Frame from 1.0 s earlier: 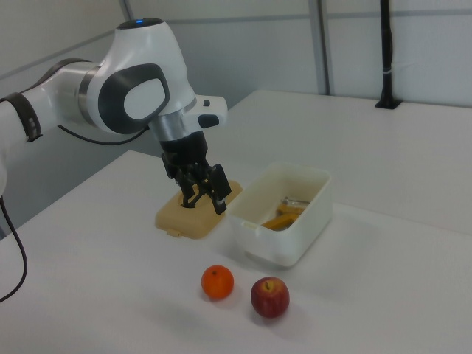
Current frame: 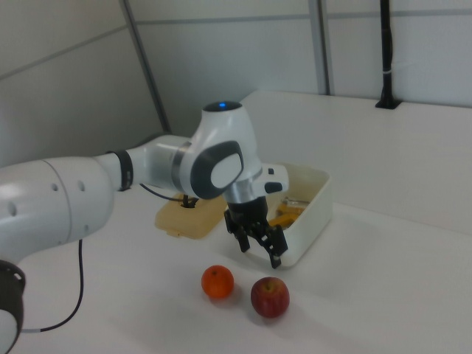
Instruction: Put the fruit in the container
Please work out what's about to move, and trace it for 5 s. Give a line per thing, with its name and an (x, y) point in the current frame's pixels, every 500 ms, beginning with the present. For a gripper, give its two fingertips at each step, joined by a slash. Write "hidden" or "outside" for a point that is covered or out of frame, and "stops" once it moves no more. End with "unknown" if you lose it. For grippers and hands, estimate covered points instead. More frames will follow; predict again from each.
red apple: (270, 297) (266, 299) (263, 301) (261, 293) (266, 247) (271, 200) (277, 200) (283, 226) stops
orange: (218, 282) (218, 282) (218, 282) (218, 282) (218, 282) (218, 282) (218, 282) (218, 282) (217, 282) (218, 280) (227, 242)
gripper: (276, 265)/(248, 251) (284, 295)/(255, 283) (283, 300)/(255, 288) (271, 312)/(246, 301) (271, 251)/(245, 242) (282, 198)/(259, 188) (283, 198)/(260, 183) (252, 229)/(225, 216) (240, 270)/(211, 261) (233, 287)/(204, 280) (237, 257)/(212, 252)

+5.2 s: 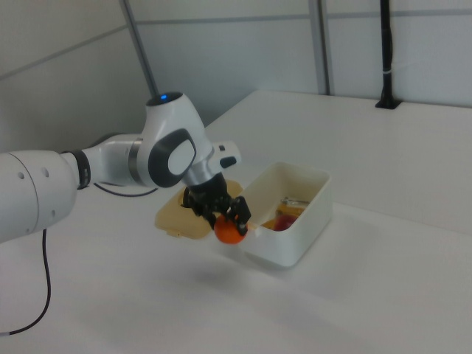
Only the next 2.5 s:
orange: (230, 228) (250, 201) (263, 196) (271, 208) stops
gripper: (244, 233)/(219, 229) (264, 193)/(241, 185) (273, 193)/(247, 180) (251, 225)/(227, 213) (212, 218)/(188, 207) (199, 213)/(174, 201)

